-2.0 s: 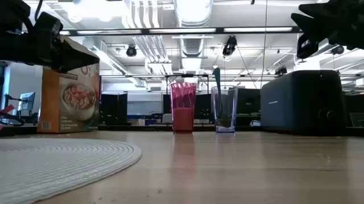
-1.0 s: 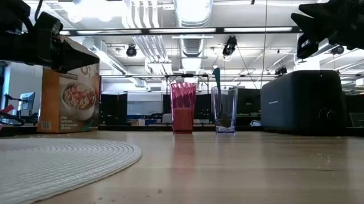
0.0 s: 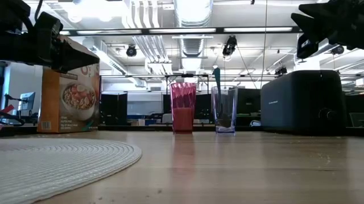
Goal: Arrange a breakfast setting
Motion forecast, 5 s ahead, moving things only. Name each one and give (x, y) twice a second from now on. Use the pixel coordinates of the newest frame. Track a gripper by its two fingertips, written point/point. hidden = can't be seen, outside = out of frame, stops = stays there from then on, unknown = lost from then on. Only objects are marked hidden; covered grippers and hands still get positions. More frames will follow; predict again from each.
robot's left gripper: (99, 62)/(99, 62) (99, 62)/(99, 62) (99, 62)/(99, 62) (99, 62)/(99, 62) (99, 61)/(99, 61) (99, 62)/(99, 62) (99, 62)/(99, 62) (99, 61)/(99, 61) (99, 62)/(99, 62) (99, 61)/(99, 61) (99, 53)/(99, 53)

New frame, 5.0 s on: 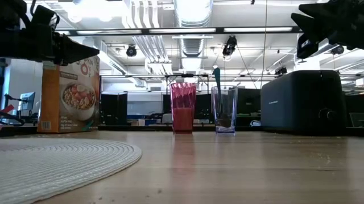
round white woven placemat: (45, 165) (45, 165) (45, 165) (45, 165) (45, 165) (45, 165) (45, 165) (45, 165) (45, 165) (59, 165) (76, 165)
dark pink plate: hidden hidden hidden hidden hidden hidden hidden hidden hidden (9, 136) (24, 136)
pale pink bowl: hidden hidden hidden hidden hidden hidden hidden hidden hidden (6, 108) (21, 109)
robot's left gripper: (99, 53)/(99, 53) (99, 54)/(99, 54) (99, 49)/(99, 49) (101, 43)/(101, 43) (108, 45)/(108, 45) (103, 76)/(103, 76) (71, 106)/(71, 106) (29, 129)/(29, 129) (12, 149)/(12, 149) (50, 150)/(50, 150) (94, 153)/(94, 153)

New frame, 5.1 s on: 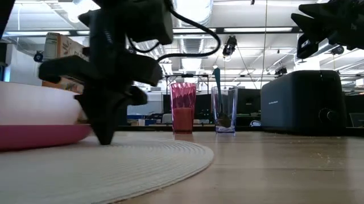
round white woven placemat: (80, 165) (111, 159) (138, 152) (139, 152) (139, 152) (152, 153) (214, 150) (212, 145) stops
dark pink plate: (27, 136) (78, 134) (114, 132) (115, 132) (115, 132) (113, 132) (144, 132) stops
pale pink bowl: (25, 109) (76, 111) (111, 113) (112, 113) (112, 113) (114, 113) (144, 113) (142, 114) stops
robot's left gripper: (105, 152)/(105, 152) (157, 146)/(157, 146) (198, 136)/(198, 136) (218, 132)/(218, 132) (183, 125)/(183, 125) (172, 142)/(172, 142) (210, 140)/(210, 140) (206, 138)/(206, 138) (210, 104)/(210, 104) (160, 68)/(160, 68) (157, 32)/(157, 32)
robot's right gripper: (296, 16)/(291, 21) (296, 16)/(291, 21) (296, 16)/(291, 21) (296, 16)/(291, 22) (295, 18)/(290, 24) (295, 18)/(290, 24) (295, 18)/(290, 24) (295, 18)/(290, 24) (295, 18)/(290, 24) (294, 28)/(289, 33) (294, 28)/(289, 33)

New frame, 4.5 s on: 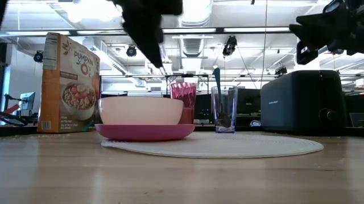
robot's left gripper: (160, 68)/(160, 68) (157, 32)/(157, 32) (147, 52)/(147, 52) (131, 63)/(131, 63) (129, 62)/(129, 62) (124, 64)/(124, 64) (112, 66)/(112, 66) (105, 70)/(105, 70) (82, 69)/(82, 69) (66, 77)/(66, 77) (63, 81)/(63, 81)
robot's right gripper: (294, 28)/(289, 33) (294, 28)/(289, 33) (292, 21)/(287, 26) (284, 28)/(281, 34) (279, 18)/(277, 24) (251, 25)/(251, 31) (233, 35)/(236, 41) (216, 47)/(220, 54) (203, 69)/(213, 77) (183, 80)/(195, 89) (184, 94)/(197, 102)

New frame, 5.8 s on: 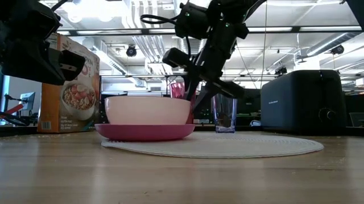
pale pink bowl: (148, 114) (153, 107) (158, 100) (191, 98) (231, 111) (244, 118) (245, 118) stops
robot's left gripper: (62, 82)/(62, 82) (62, 82)/(62, 82) (67, 69)/(67, 69) (70, 63)/(70, 63) (73, 55)/(73, 55) (77, 43)/(77, 43) (80, 54)/(80, 53) (86, 55)/(82, 52) stops
robot's right gripper: (188, 105)/(193, 107) (188, 100)/(190, 101) (192, 93)/(194, 95) (220, 80)/(222, 81) (246, 75)/(248, 75) (257, 79)/(259, 80) (259, 88)/(262, 89) (269, 102)/(273, 101) (266, 101)/(270, 101) (253, 101)/(258, 101) (261, 115)/(266, 115)

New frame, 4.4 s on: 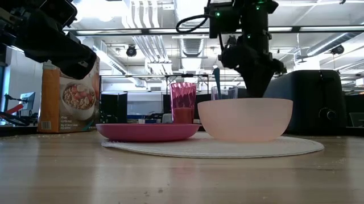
pale pink bowl: (245, 118) (245, 118) (257, 118) (266, 118) stops
robot's left gripper: (89, 55)/(84, 52) (88, 55)/(84, 52) (92, 50)/(88, 47) (94, 46)/(90, 43) (94, 47)/(90, 44) (98, 80)/(95, 77) (126, 88)/(124, 87) (100, 114)/(96, 113) (97, 118)/(83, 116) (110, 121)/(96, 121) (109, 129)/(95, 131)
robot's right gripper: (251, 98)/(256, 98) (258, 112)/(262, 112) (274, 121)/(274, 121) (275, 115)/(275, 115) (275, 105)/(278, 106) (271, 83)/(274, 86) (249, 67)/(251, 71) (257, 67)/(258, 70) stops

